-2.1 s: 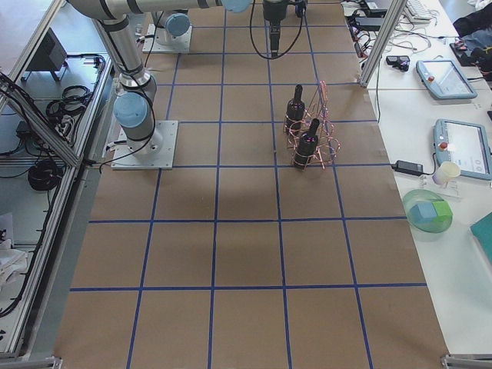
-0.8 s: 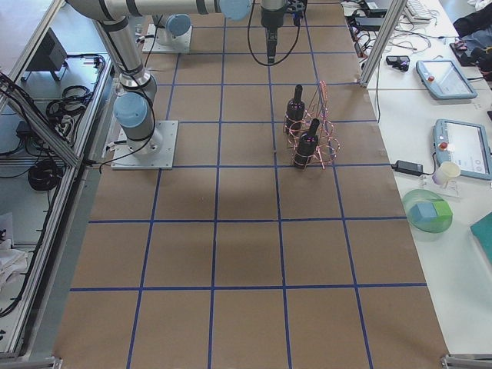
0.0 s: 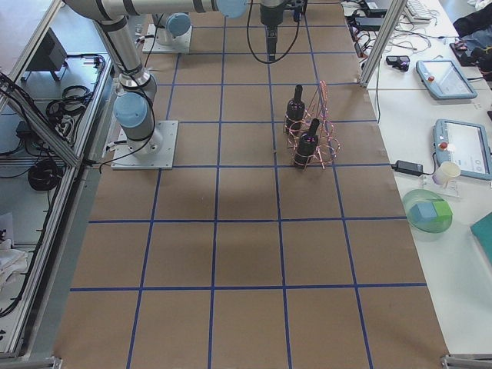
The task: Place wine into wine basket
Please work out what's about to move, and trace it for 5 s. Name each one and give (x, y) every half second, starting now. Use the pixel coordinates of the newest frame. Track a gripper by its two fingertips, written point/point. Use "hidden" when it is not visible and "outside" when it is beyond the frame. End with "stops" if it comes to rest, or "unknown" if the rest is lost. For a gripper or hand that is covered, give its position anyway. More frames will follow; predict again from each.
dark wine bottle: hidden hidden hidden hidden (301, 7) (294, 22) (282, 34) (273, 42) stops
robot's left gripper: outside outside outside outside outside (303, 2)/(303, 5) (293, 14)/(292, 19) (284, 21)/(283, 25) (285, 20)/(285, 24) (285, 20)/(284, 24) (280, 21)/(280, 25)

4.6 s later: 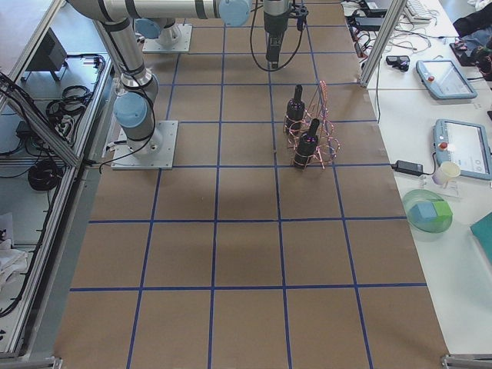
robot's left gripper: (284, 20)/(283, 24) (280, 22)/(280, 26) (277, 25)/(277, 29) (277, 25)/(277, 29) (277, 24)/(277, 28) (277, 25)/(277, 29) (277, 26)/(277, 29) (277, 26)/(277, 30) (277, 25)/(277, 31) (277, 24)/(277, 31) (273, 16)/(273, 26)

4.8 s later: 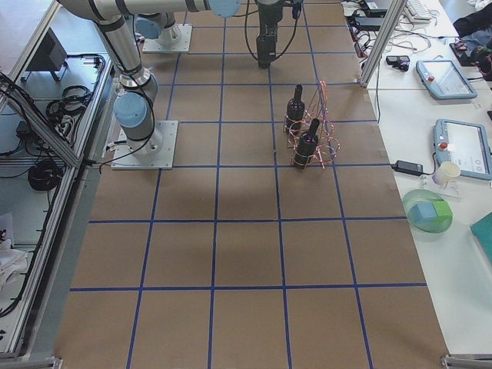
robot's left gripper: (275, 21)/(275, 30) (268, 9)/(269, 17) outside outside stops
robot's right gripper: (275, 44)/(273, 60) (273, 40)/(272, 56) (270, 26)/(270, 41) (270, 15)/(269, 29) (267, 13)/(267, 26) (260, 14)/(260, 26) (262, 19)/(262, 30) (264, 22)/(264, 33) (265, 25)/(265, 32) stops

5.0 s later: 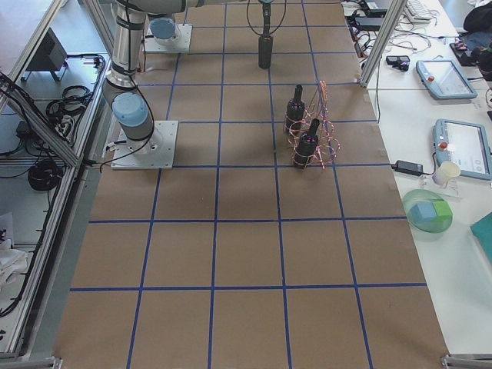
dark wine bottle: (265, 48) (266, 46) (266, 44) (270, 50) (273, 60) (275, 72) (278, 83) (289, 93) (297, 102) (301, 108) (304, 114)
robot's right gripper: (268, 24)/(268, 31) (268, 26)/(268, 31) (269, 24)/(269, 28) (272, 24)/(273, 29) (280, 35)/(282, 39) (277, 41)/(280, 46) (281, 53)/(285, 59) (301, 69)/(305, 75) (309, 81)/(314, 87) (309, 87)/(313, 93) (311, 92)/(315, 98)

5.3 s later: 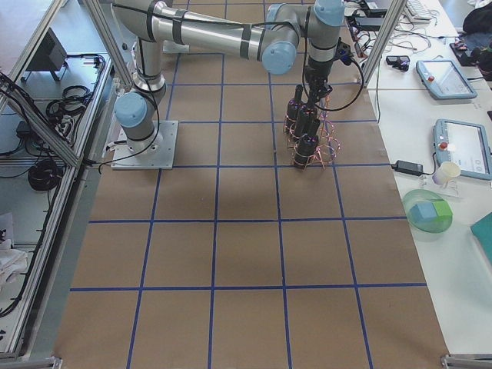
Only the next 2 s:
dark wine bottle: (306, 118) (303, 120) (301, 124) stops
robot's right gripper: (312, 96)/(317, 101) (310, 100)/(314, 105) (308, 103)/(312, 109) (307, 102)/(312, 110) (294, 78)/(303, 95)

